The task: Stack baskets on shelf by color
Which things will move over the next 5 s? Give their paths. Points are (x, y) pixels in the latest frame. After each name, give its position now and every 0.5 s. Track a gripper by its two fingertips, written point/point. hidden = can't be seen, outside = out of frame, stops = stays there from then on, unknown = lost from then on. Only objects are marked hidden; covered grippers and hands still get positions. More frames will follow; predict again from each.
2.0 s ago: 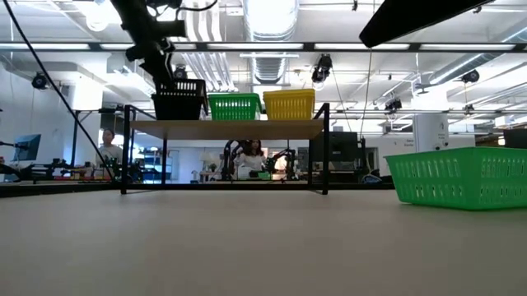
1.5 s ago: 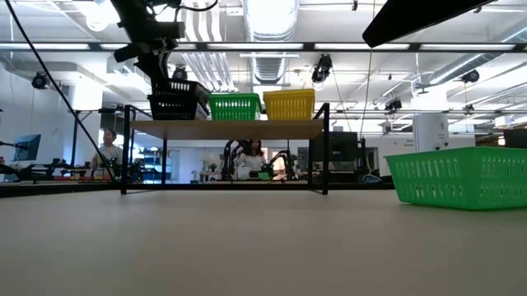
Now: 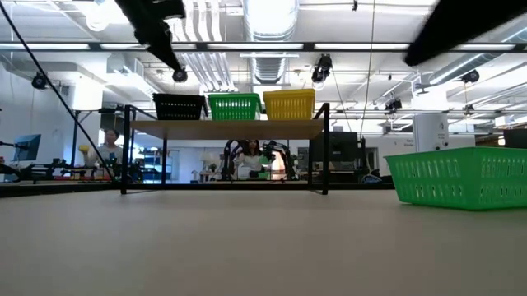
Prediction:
green plastic basket: (464, 178) (464, 178) (464, 178) (369, 109) (274, 40) (236, 46) (237, 80) (238, 88) (238, 95) (236, 102) (236, 102)
robot's left gripper: (180, 70)/(180, 70) (162, 67)/(162, 67) (151, 69)/(151, 68) (148, 92)/(147, 92) (141, 93)/(140, 93) (141, 106)/(140, 106) (140, 116)/(139, 115) (139, 113)/(138, 112) (139, 112)/(138, 112) (173, 52)/(173, 52) (186, 62)/(186, 62)
robot's right gripper: (397, 98)/(402, 96) (410, 98)/(425, 95) (402, 184)/(419, 175) (424, 196)/(426, 194) (284, 55)/(284, 55) (237, 38)/(237, 38) (240, 76)/(240, 76) (242, 85)/(242, 85) (243, 81)/(246, 80) (259, 77)/(261, 77) (281, 62)/(281, 62)

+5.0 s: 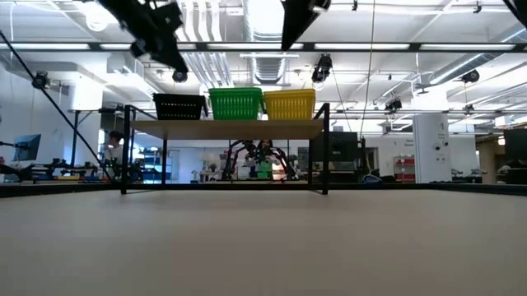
robot's left gripper: (186, 67)/(186, 67) (202, 103)/(202, 103) (204, 92)/(204, 92) (179, 47)/(179, 47) (152, 76)/(152, 76) (154, 75)/(154, 75) (141, 75)/(141, 75) (139, 78)/(139, 78) (137, 73)/(137, 73) (138, 90)/(138, 90) (140, 100)/(140, 100)
robot's right gripper: (284, 60)/(284, 60) outside outside (362, 47)/(362, 47) (365, 96)/(365, 96) (381, 85)/(381, 85) (408, 100)/(408, 100) (414, 99)/(414, 99) (414, 101)/(414, 101) (413, 115)/(413, 115) (413, 111)/(413, 111)

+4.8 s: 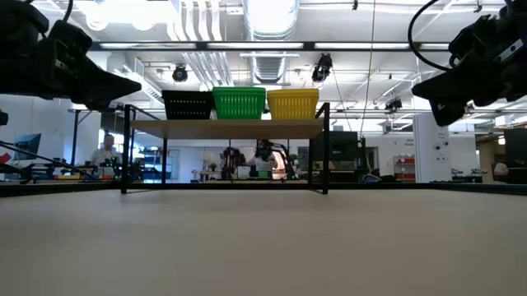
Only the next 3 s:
robot's right gripper: (411, 116)/(411, 116) (414, 99)/(414, 99) stops

